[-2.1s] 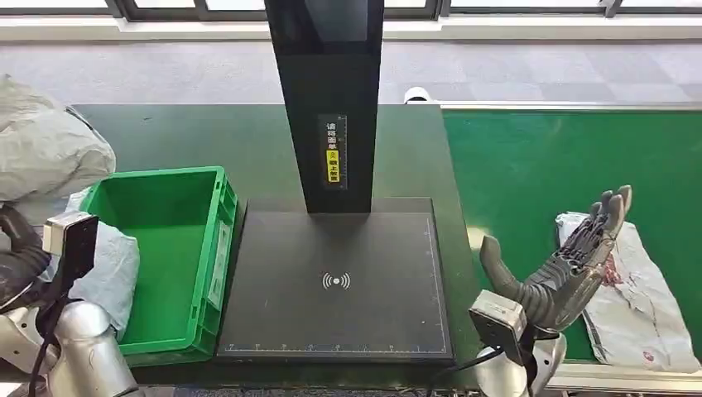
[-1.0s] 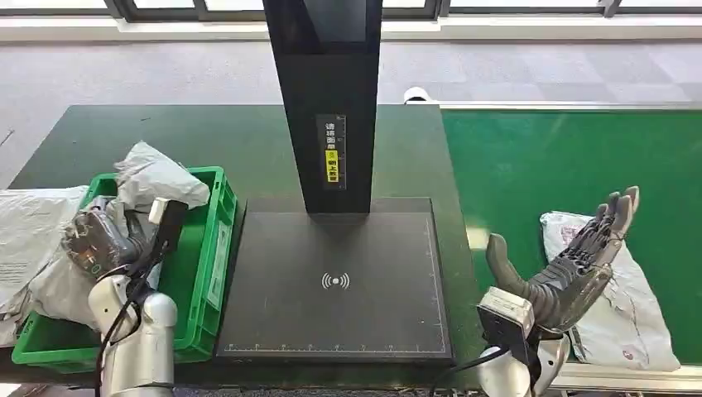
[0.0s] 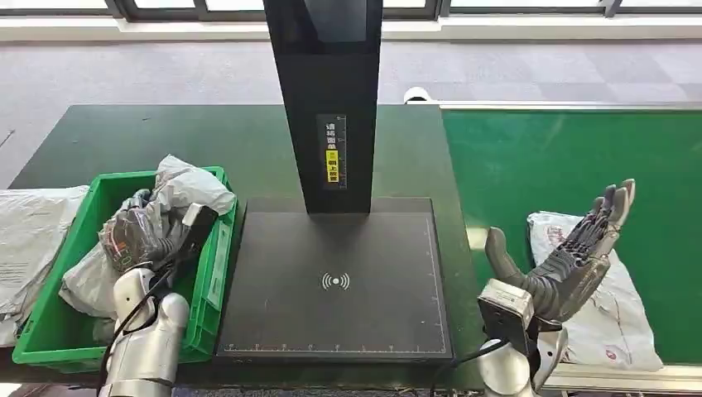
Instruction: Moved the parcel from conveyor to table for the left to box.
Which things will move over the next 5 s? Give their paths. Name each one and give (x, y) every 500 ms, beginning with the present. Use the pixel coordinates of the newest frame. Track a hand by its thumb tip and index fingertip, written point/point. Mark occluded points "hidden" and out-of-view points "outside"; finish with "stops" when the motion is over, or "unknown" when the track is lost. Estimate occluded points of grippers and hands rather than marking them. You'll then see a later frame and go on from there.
white parcel with red print: (592, 292) (585, 292) (578, 292) (570, 292) (563, 292) (555, 292) (546, 291) (540, 290) (532, 290) (524, 291) (518, 289)
left robot hand: (168, 213)/(145, 194) outside outside outside outside (118, 263)/(89, 200) (138, 261)/(107, 201) (139, 260)/(110, 201) (146, 259)/(116, 201) (152, 259)/(122, 202) (159, 258)/(127, 203)
right robot hand: (495, 230)/(630, 181) (494, 231)/(628, 182) (494, 231)/(626, 183) (485, 236)/(587, 188) (476, 241)/(548, 193) (467, 246)/(509, 197) (483, 261)/(512, 219) (500, 262)/(532, 225) (505, 266)/(531, 236) (510, 271)/(531, 248) (510, 271)/(527, 252)

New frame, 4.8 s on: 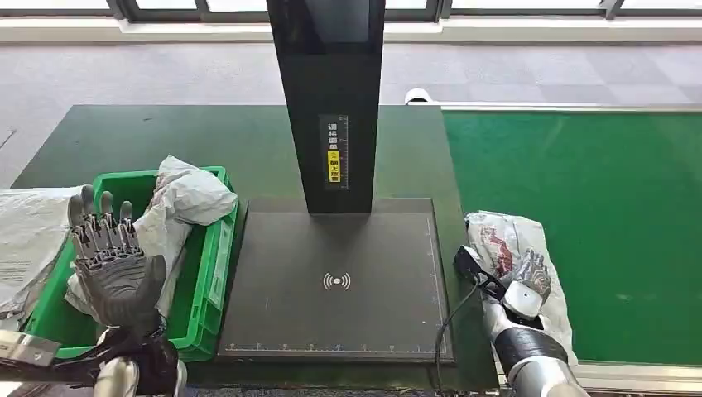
white parcel with red print: (520, 290) (516, 288) (512, 286) (528, 241) (538, 198) (503, 178) (410, 193) (369, 210) (347, 220) (327, 236) (326, 243)
left robot hand: (158, 258)/(126, 203) (160, 258)/(128, 204) (159, 258)/(127, 204) (153, 257)/(120, 203) (149, 257)/(116, 203) (158, 258)/(128, 203) (173, 259)/(145, 203) (176, 257)/(148, 201) (177, 254)/(149, 200) (179, 250)/(151, 194) (174, 250)/(147, 194)
right robot hand: (510, 271)/(529, 251) (510, 271)/(524, 254) (510, 271)/(520, 260) (532, 239)/(543, 230) (549, 209)/(564, 202) (530, 201)/(548, 190) (449, 211)/(462, 193) (409, 224)/(417, 204) (384, 230)/(391, 209) (360, 241)/(366, 220) (356, 240)/(359, 212)

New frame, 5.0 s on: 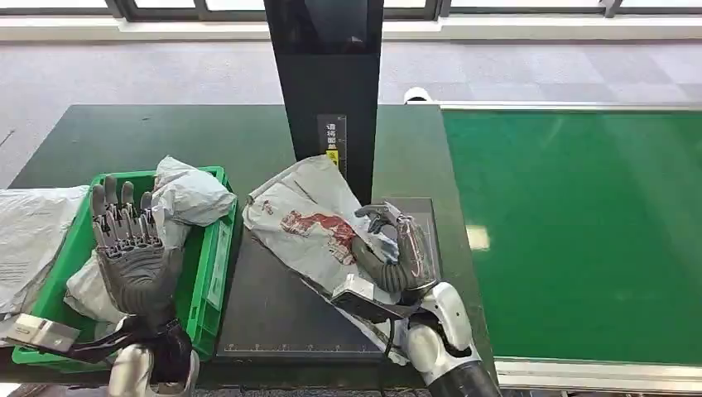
white parcel with red print: (326, 243) (342, 280) (342, 280) (342, 280) (342, 280) (342, 280) (343, 280) (345, 280) (346, 281) (356, 292) (349, 285)
left robot hand: (174, 250)/(147, 194) (174, 249)/(146, 194) (174, 249)/(146, 194) (177, 247)/(144, 195) (178, 248)/(146, 194) (287, 269)/(258, 197) (322, 277)/(301, 211) (331, 281)/(321, 227) (340, 284)/(340, 243) (349, 280)/(351, 258) (350, 277)/(350, 260)
right robot hand: (356, 240)/(359, 212) (346, 252)/(382, 178) (346, 252)/(380, 179) (349, 247)/(387, 175) (351, 246)/(390, 175) (363, 231)/(433, 160) (387, 223)/(475, 157) (412, 218)/(513, 157) (438, 214)/(552, 157) (448, 212)/(566, 158) (463, 209)/(585, 159)

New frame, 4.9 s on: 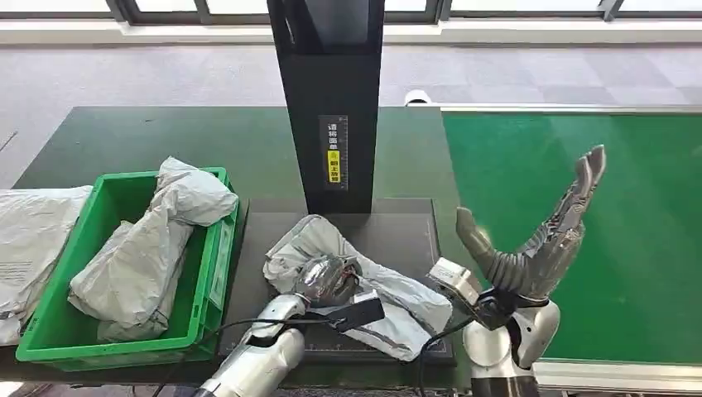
white parcel with red print: (354, 288) (328, 270) (236, 216) (152, 188) (108, 207) (93, 230) (115, 259) stops
left robot hand: (354, 281)/(355, 263) (331, 260)/(326, 245) (242, 209)/(242, 195) (106, 208)/(101, 188) (47, 219)/(47, 202) (35, 229)/(41, 217) (94, 237)/(5, 200) (101, 241)/(0, 202) (133, 228)/(48, 186) (164, 215)/(96, 170) (190, 204)/(134, 158)
right robot hand: (462, 209)/(584, 159) (468, 209)/(593, 160) (469, 211)/(595, 163) (468, 213)/(597, 163) (470, 215)/(599, 167) (471, 217)/(600, 169) (471, 217)/(599, 169) (472, 215)/(599, 168) (447, 213)/(555, 154) (422, 210)/(511, 140) (401, 208)/(476, 128)

